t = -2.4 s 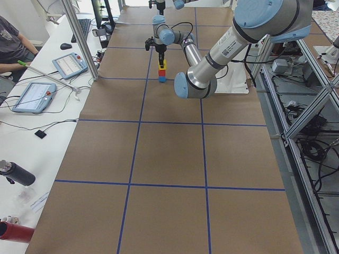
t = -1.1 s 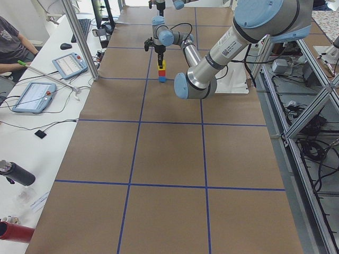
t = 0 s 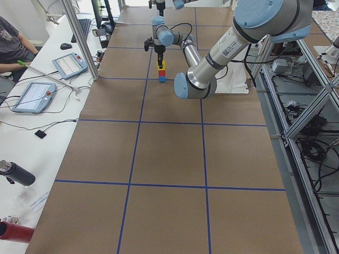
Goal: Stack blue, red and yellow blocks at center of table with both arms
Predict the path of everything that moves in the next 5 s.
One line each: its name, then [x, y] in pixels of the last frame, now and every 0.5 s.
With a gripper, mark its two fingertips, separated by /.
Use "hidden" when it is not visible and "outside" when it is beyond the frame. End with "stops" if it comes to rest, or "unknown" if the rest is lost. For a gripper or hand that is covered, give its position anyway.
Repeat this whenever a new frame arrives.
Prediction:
robot's left gripper: [161, 69]/[162, 65] [161, 69]/[162, 65] [161, 70]/[162, 65] [161, 70]/[162, 63] [160, 68]/[161, 60] [155, 86]/[159, 77] [144, 130]/[151, 117] [139, 162]/[147, 147] [140, 168]/[147, 151] [141, 167]/[146, 150] [141, 165]/[146, 149]
robot's right gripper: [163, 25]/[163, 20] [163, 25]/[163, 20] [163, 25]/[163, 20] [163, 25]/[163, 20] [163, 25]/[163, 20] [163, 25]/[163, 20] [162, 23]/[162, 18] [162, 16]/[163, 12] [165, 14]/[166, 10] [167, 11]/[167, 7] [166, 10]/[167, 6]

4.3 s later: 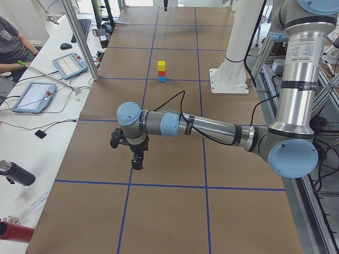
robot's left gripper: [141, 168]/[146, 151] [141, 165]/[146, 149] [141, 165]/[146, 148] [141, 164]/[146, 147] [142, 165]/[146, 148] [144, 169]/[147, 152] [146, 171]/[148, 154] [145, 172]/[147, 155] [145, 173]/[147, 155] [144, 172]/[146, 154] [147, 177]/[149, 159]

